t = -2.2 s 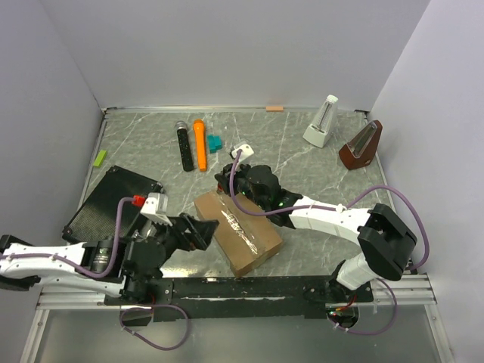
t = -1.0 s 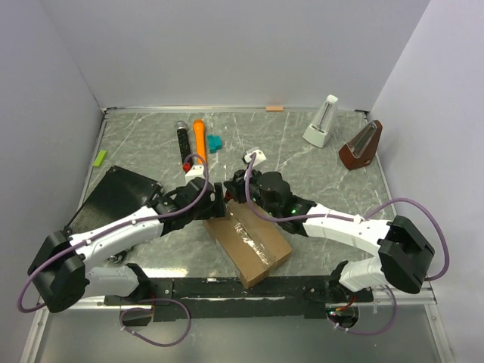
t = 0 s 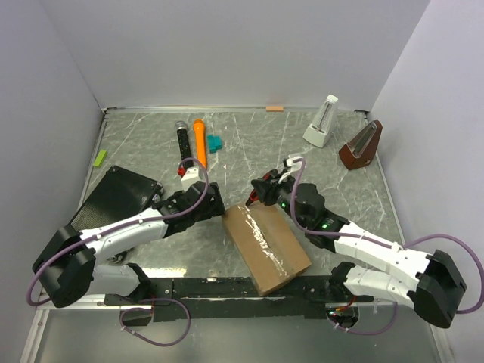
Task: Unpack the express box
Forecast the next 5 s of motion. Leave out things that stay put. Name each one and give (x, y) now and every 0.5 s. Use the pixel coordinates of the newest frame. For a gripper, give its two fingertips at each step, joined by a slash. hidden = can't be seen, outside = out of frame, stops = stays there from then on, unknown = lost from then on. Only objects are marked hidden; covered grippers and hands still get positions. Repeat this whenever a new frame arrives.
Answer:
taped cardboard box: (266, 247) (267, 243) (268, 239) (270, 235) (271, 231) (268, 231) (254, 229) (244, 224) stops
red and black utility knife: (259, 188) hidden hidden hidden hidden hidden hidden hidden hidden (238, 171) (230, 174)
robot's left gripper: (199, 211)/(222, 206) (197, 215)/(220, 210) (193, 217)/(218, 211) (189, 211)/(212, 203) (212, 217)/(226, 216) (239, 237)/(252, 242) (224, 229)/(240, 231) (208, 214)/(227, 214) (190, 203)/(211, 201) stops
robot's right gripper: (253, 180)/(258, 178) (260, 171)/(264, 171) (254, 169)/(259, 167) (281, 154)/(287, 153) (293, 190)/(298, 188) (289, 194)/(293, 192) (272, 193)/(276, 190) (261, 186)/(265, 183) (246, 172)/(251, 170) (228, 162)/(233, 160) (221, 166)/(226, 164)

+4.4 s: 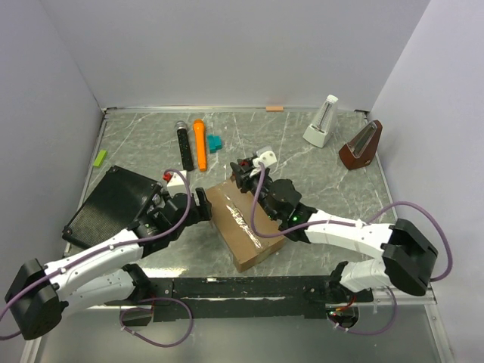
red and black utility knife: (240, 170) (231, 175) (227, 172) (228, 174) (230, 176) (232, 179) (233, 180) (233, 182) hidden hidden hidden
robot's left gripper: (189, 206)/(210, 204) (192, 205)/(213, 202) (192, 205)/(213, 202) (194, 204)/(214, 201) (195, 204)/(214, 200) (196, 204)/(215, 199) (200, 202)/(215, 197) stops
robot's right gripper: (231, 162)/(236, 160) (222, 168)/(227, 165) (219, 165)/(223, 162) (220, 166)/(225, 164) (221, 169)/(225, 167) (223, 172)/(228, 170) (226, 177)/(231, 175) (228, 175)/(233, 173) (223, 173)/(228, 171) (222, 170)/(227, 168) (227, 173)/(232, 170)

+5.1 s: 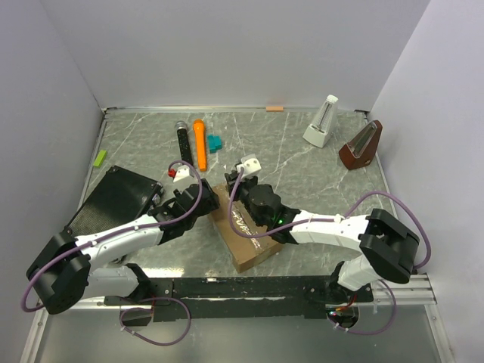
red and black utility knife: hidden hidden (240, 189) hidden hidden hidden (247, 201) (243, 192) (239, 192) (238, 187) (247, 183)
robot's left gripper: (201, 201)/(216, 196) (204, 200)/(216, 195) (206, 198)/(217, 194) (206, 198)/(217, 194) (207, 198)/(218, 193) (209, 199)/(220, 194) (208, 201)/(216, 196) (208, 202)/(216, 196) (209, 203)/(217, 196) (206, 210)/(214, 200) (195, 216)/(209, 202)
robot's right gripper: (227, 173)/(232, 171) (232, 179)/(237, 177) (236, 191)/(240, 188) (239, 195)/(244, 192) (240, 196)/(245, 193) (241, 198)/(246, 196) (242, 196)/(246, 194) (238, 184)/(242, 182) (230, 185)/(234, 183) (225, 187)/(229, 185) (239, 163)/(244, 161)

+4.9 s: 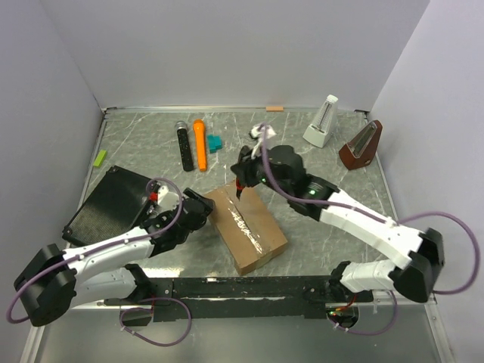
taped cardboard box: (245, 228) (244, 226) (244, 225) (244, 225) (236, 212) (222, 202) (220, 200) (222, 202) (225, 209) (227, 214) (227, 214)
red and black utility knife: (241, 176) (269, 206) (277, 254) (278, 269) (267, 252) (259, 237) (261, 231) (267, 229) (272, 230) (276, 229) (277, 218)
robot's left gripper: (199, 215)/(211, 201) (179, 207)/(195, 194) (189, 196)/(204, 186) (195, 199)/(210, 190) (195, 199)/(210, 190) (187, 210)/(200, 201) (172, 172)/(192, 160) (184, 182)/(201, 175) (187, 198)/(201, 193) (180, 188)/(198, 180) (189, 195)/(204, 190)
robot's right gripper: (232, 167)/(237, 165) (259, 197)/(264, 194) (265, 255)/(268, 253) (268, 268)/(272, 268) (259, 245)/(262, 246) (248, 231)/(252, 230) (258, 225)/(262, 225) (259, 224)/(263, 224) (266, 228)/(269, 228) (271, 224)/(275, 224) (271, 212)/(275, 211)

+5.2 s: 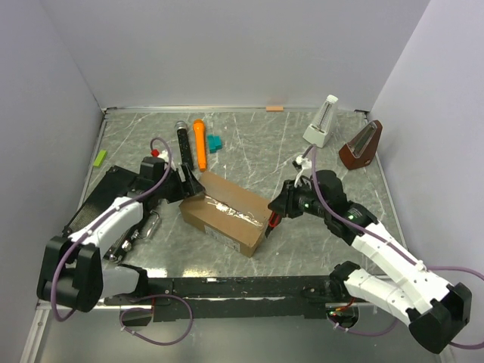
red and black utility knife: (277, 214) (262, 197) (251, 190) (247, 190) (245, 192) (246, 196) (246, 198) stops
robot's left gripper: (187, 194)/(204, 189) (202, 176)/(213, 178) (228, 189)/(233, 199) (239, 194)/(239, 207) (247, 206)/(246, 211) (246, 213)/(246, 215) (247, 213)/(246, 214) (247, 213)/(246, 215) (248, 218)/(248, 220) (247, 219)/(247, 221) (244, 220)/(244, 222)
robot's right gripper: (269, 206)/(273, 205) (250, 186)/(252, 184) (239, 183)/(241, 181) (234, 184)/(236, 182) (231, 186)/(232, 183) (233, 192)/(235, 188) (231, 196)/(235, 190) (230, 192)/(231, 189) (235, 198)/(236, 195) (233, 199)/(235, 196) (233, 204)/(235, 200)

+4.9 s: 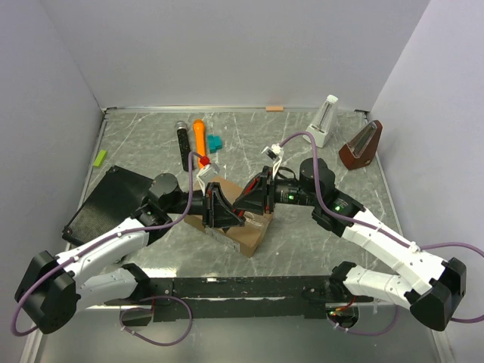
red and black utility knife: (243, 203) (251, 198) (259, 195) (247, 191) (241, 193) (242, 195) (244, 199) (249, 203) (253, 205) stops
robot's left gripper: (244, 220)/(244, 222) (242, 214)/(243, 227) (209, 189)/(227, 194) (183, 195)/(206, 191) (180, 199)/(203, 194) (180, 199)/(203, 193) (181, 200)/(202, 193) (182, 201)/(202, 193) (178, 199)/(201, 190) (197, 191)/(209, 189) (204, 193)/(211, 192)
robot's right gripper: (234, 203)/(235, 200) (240, 199)/(242, 196) (251, 193)/(255, 190) (238, 189)/(242, 185) (233, 192)/(237, 188) (233, 195)/(237, 191) (236, 199)/(240, 195) (242, 203)/(247, 199) (246, 205)/(251, 201) stops

